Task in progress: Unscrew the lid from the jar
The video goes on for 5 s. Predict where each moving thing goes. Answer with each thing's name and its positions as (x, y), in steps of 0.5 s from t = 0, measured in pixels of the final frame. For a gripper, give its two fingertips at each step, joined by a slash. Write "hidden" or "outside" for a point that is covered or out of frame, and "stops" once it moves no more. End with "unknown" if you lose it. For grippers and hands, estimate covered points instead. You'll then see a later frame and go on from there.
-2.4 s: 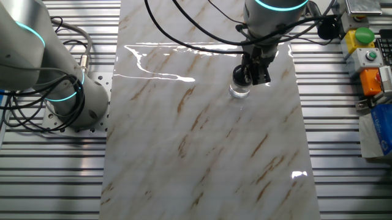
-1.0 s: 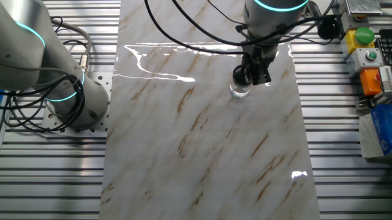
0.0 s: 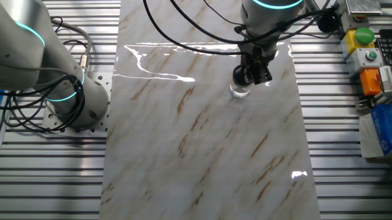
gripper: (249, 79)/(249, 79) (249, 80)/(249, 80) (250, 79)/(250, 79) (249, 79)/(249, 79) (248, 79)/(248, 79) (240, 64)/(241, 66) (238, 61)/(242, 66) (236, 52)/(253, 70) (235, 52)/(258, 77) (235, 55)/(258, 79) (235, 56)/(257, 80)

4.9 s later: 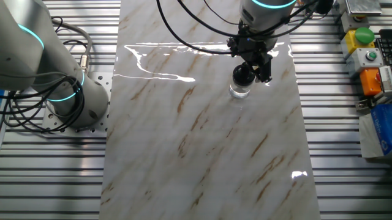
gripper: (235, 56)/(258, 80) (235, 59)/(257, 83) (234, 61)/(256, 84) (235, 64)/(252, 83) (235, 64)/(251, 83) (235, 65)/(251, 84) (235, 66)/(251, 85) (234, 66)/(250, 85) (235, 67)/(251, 86) stops

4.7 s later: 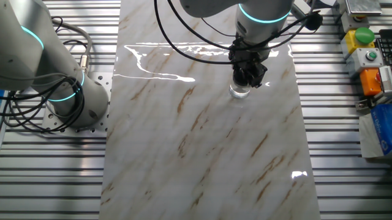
gripper: (236, 69)/(249, 84) (236, 69)/(249, 84) (235, 70)/(250, 83) (233, 71)/(250, 83) (233, 72)/(251, 82) (232, 73)/(251, 81) (232, 74)/(252, 80) (232, 74)/(252, 80) (231, 75)/(252, 79) stops

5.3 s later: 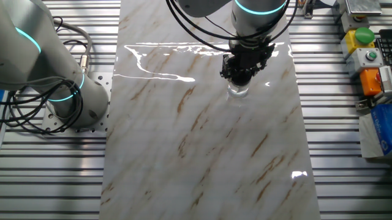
gripper: (232, 79)/(252, 75) (233, 81)/(251, 73) (233, 81)/(251, 73) (234, 81)/(251, 71) (234, 80)/(251, 70) (234, 77)/(251, 67) (233, 74)/(252, 67) (232, 71)/(253, 68) (231, 71)/(253, 69) (230, 71)/(251, 70) (232, 69)/(253, 70)

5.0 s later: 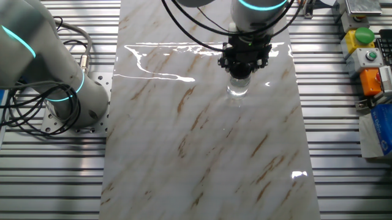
black round jar lid: (241, 69) (243, 66) (244, 64) stops

